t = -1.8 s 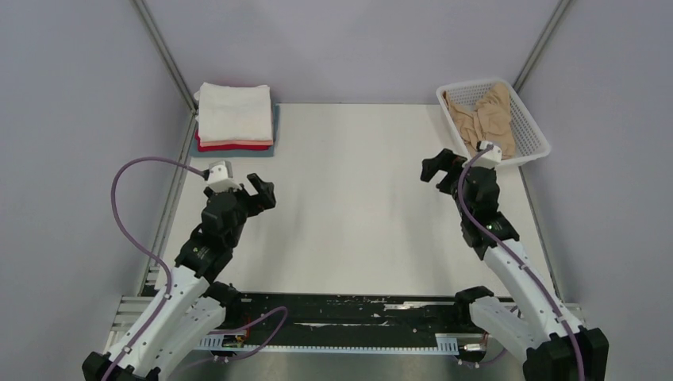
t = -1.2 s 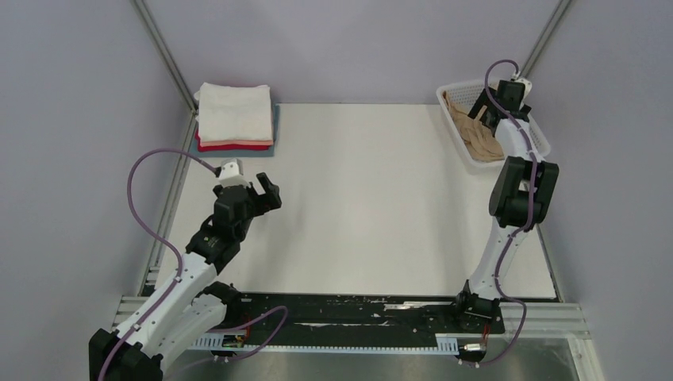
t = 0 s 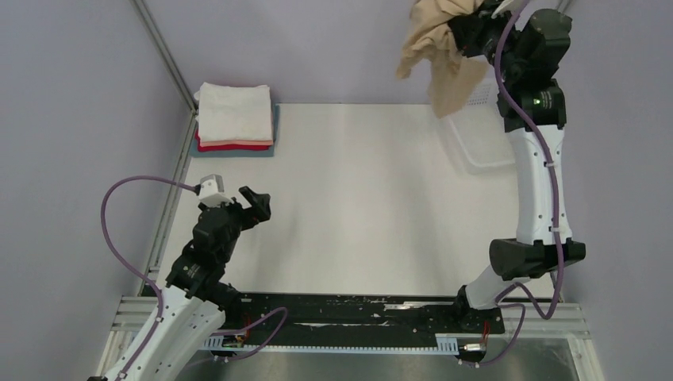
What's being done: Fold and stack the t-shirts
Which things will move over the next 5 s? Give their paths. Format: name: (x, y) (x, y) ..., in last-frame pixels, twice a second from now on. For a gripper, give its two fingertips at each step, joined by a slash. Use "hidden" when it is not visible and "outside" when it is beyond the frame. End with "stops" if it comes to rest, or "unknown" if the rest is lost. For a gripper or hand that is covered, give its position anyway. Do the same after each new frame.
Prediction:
tan t-shirt: (444, 51) (343, 136) (373, 206) (373, 206) (373, 206) (372, 207) (355, 210) (350, 212) (353, 212) stops
robot's left gripper: (241, 203)/(267, 194) (241, 209)/(267, 199) (253, 214)/(279, 205) (298, 235)/(321, 232) (328, 242)/(344, 242) (336, 238)/(336, 238) (285, 231)/(285, 231) (282, 230)/(282, 230) (285, 233)/(285, 233) (288, 237)/(288, 237) (282, 231)/(282, 231)
robot's right gripper: (456, 19)/(459, 19) (372, 110)/(374, 109) (407, 178)/(438, 181) (398, 184)/(427, 183) (403, 187)/(432, 189) (406, 189)/(436, 192) (387, 199)/(414, 194) (370, 183)/(394, 173) (329, 218)/(346, 196) (328, 227)/(336, 202) (353, 190)/(354, 189)

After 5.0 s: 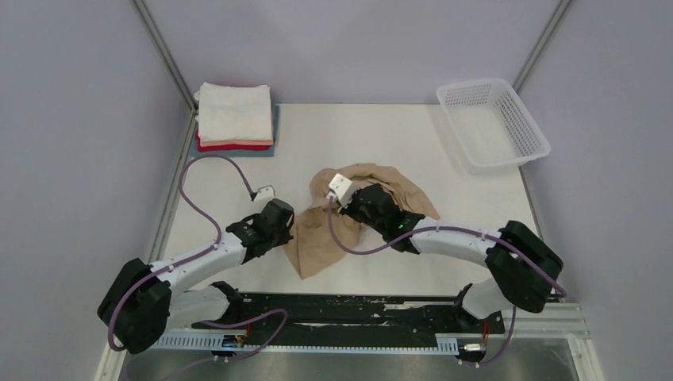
tan t-shirt: (354, 212) (373, 179) (366, 163) (355, 195) (360, 225) (360, 240) (360, 239) (361, 227) (366, 201) (369, 187) (369, 187)
robot's left gripper: (284, 233)/(284, 233) (260, 189)/(260, 189) (198, 129)/(198, 129) (109, 135)/(109, 135) (242, 90)/(242, 90) (263, 159)/(287, 147) (299, 181)/(325, 175) (305, 228)/(330, 226) (363, 229)/(386, 231) (353, 216)/(378, 221) (253, 228)/(280, 217)
robot's right gripper: (347, 197)/(347, 196) (434, 138)/(435, 138) (491, 95)/(492, 94) (581, 83)/(583, 82) (438, 59)/(439, 59) (402, 141)/(430, 142) (386, 172)/(412, 175) (382, 218)/(410, 223) (356, 150)/(380, 154) (350, 145)/(373, 143) (384, 152)/(413, 153)

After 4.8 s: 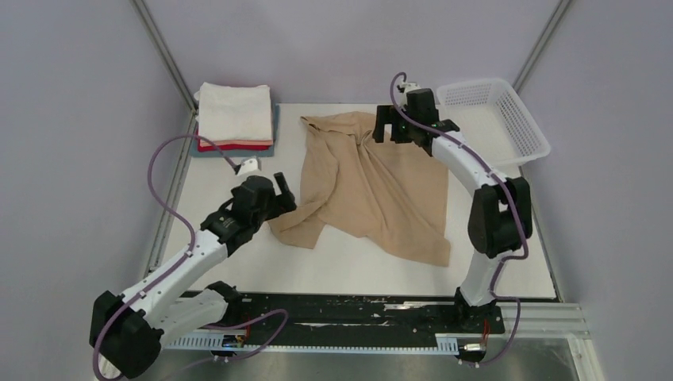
tan t-shirt: (369, 187) (369, 187) (369, 187) (369, 187) (369, 187) (365, 181) (346, 148) (355, 160) (329, 212) (349, 207) (359, 222)
robot's left gripper: (266, 205)/(294, 197) (257, 232)/(277, 220) (271, 221)/(271, 221) (270, 221)/(270, 221) (270, 220)/(270, 220) (271, 218)/(271, 218) (250, 138)/(250, 138) (166, 113)/(166, 113) (80, 122)/(80, 122) (228, 53)/(228, 53) (287, 128)/(287, 128)
robot's right gripper: (374, 136)/(402, 135) (398, 185)/(427, 190) (412, 221)/(443, 230) (429, 247)/(453, 263) (435, 256)/(448, 264) (435, 242)/(435, 242) (452, 132)/(453, 132) (522, 96)/(523, 96) (558, 104)/(560, 104) (485, 109)/(486, 109) (443, 161)/(444, 161)

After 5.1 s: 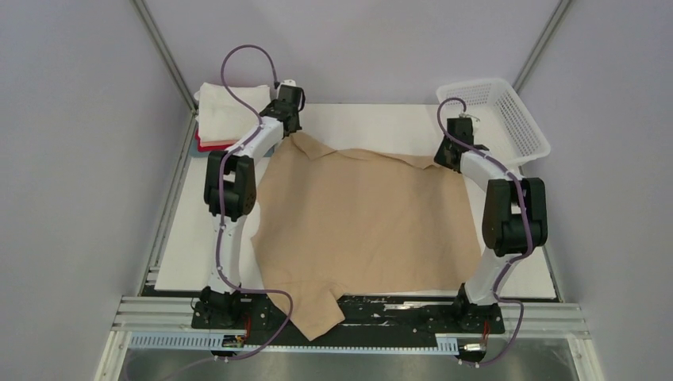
tan t-shirt: (361, 225) (361, 226) (363, 230) (364, 235) (364, 237) (363, 240) (363, 240) (361, 235) (357, 222) (352, 208) (352, 206)
robot's left gripper: (288, 127)/(288, 127) (283, 133)/(283, 133) (275, 166)/(275, 166) (270, 197)/(270, 197) (277, 216)/(277, 216) (261, 232)/(289, 218) (283, 196)/(309, 185) (284, 192)/(305, 179) (284, 176)/(306, 164) (284, 163)/(306, 152) (281, 168)/(307, 159)
robot's right gripper: (442, 160)/(443, 160) (444, 149)/(446, 149) (451, 147)/(452, 148) (454, 155)/(456, 156) (455, 166)/(458, 167) (457, 180)/(482, 187) (411, 169)/(439, 174) (422, 180)/(449, 187) (420, 168)/(448, 174) (418, 155)/(445, 158) (403, 146)/(432, 146)

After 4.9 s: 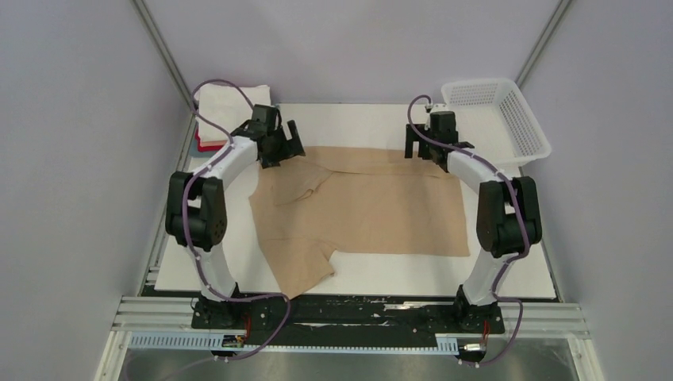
tan t-shirt: (352, 206) (352, 206) (352, 206) (352, 206) (354, 205) (356, 202) (357, 201) (357, 191) (354, 184) stops
robot's left gripper: (282, 164)/(306, 155) (288, 249)/(317, 250) (283, 295)/(302, 296) (295, 293)/(295, 293) (301, 274)/(301, 274) (304, 258)/(304, 258) (303, 243)/(303, 243) (298, 200)/(298, 200) (292, 171)/(292, 171) (291, 160)/(291, 160) (274, 153)/(301, 149)
robot's right gripper: (409, 150)/(437, 150) (416, 174)/(446, 183) (442, 189)/(470, 207) (444, 220)/(469, 243) (450, 238)/(466, 265) (456, 243)/(460, 249) (456, 243)/(457, 244) (452, 212)/(453, 213) (452, 187)/(452, 188) (451, 180)/(452, 180) (440, 156)/(461, 174)

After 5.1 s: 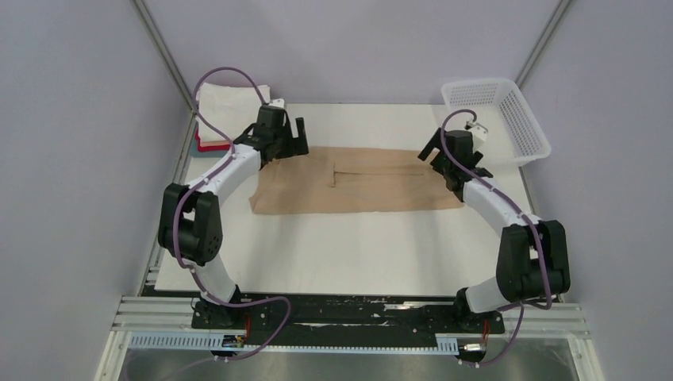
tan t-shirt: (354, 181) (355, 180) (355, 195) (354, 201) (357, 200) (357, 200) (357, 200) (357, 200) (357, 201) (354, 201) (354, 184)
robot's left gripper: (280, 152)/(307, 148) (305, 165)/(327, 155) (335, 148)/(352, 135) (373, 144)/(385, 131) (373, 140)/(387, 129) (351, 137)/(375, 137) (302, 262)/(331, 263) (314, 277)/(332, 277) (325, 284)/(325, 284) (319, 287)/(319, 287) (322, 227)/(322, 227)
robot's right gripper: (426, 152)/(451, 168) (389, 154)/(413, 161) (367, 223)/(392, 228) (340, 256)/(363, 255) (349, 245)/(373, 242) (376, 254)/(404, 254) (382, 276)/(403, 277) (382, 281)/(396, 282) (392, 288)/(393, 288) (392, 288)/(393, 288) (388, 229)/(389, 229)

